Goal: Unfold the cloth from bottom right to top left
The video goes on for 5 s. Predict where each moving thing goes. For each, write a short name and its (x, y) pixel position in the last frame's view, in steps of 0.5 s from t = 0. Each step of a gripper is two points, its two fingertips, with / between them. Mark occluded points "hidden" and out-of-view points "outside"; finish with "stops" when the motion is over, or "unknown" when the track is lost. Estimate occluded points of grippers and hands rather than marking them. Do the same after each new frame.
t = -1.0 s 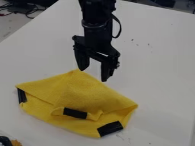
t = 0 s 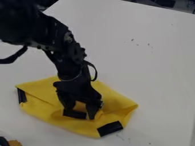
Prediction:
yellow cloth with black tape: (78, 103) (78, 103) (78, 103) (78, 103) (77, 104) (76, 105) (76, 104) (78, 103) (87, 90) (91, 85) (92, 86)
black robot gripper: (69, 110)/(92, 119) (68, 110)/(89, 118) (68, 104)/(89, 112) (67, 107)/(86, 115) (64, 112)/(83, 120) (67, 112)/(81, 118) (72, 110)/(79, 113) (80, 90)/(84, 91) (90, 61)/(94, 62) (92, 58)/(95, 60) (88, 61)/(94, 63)

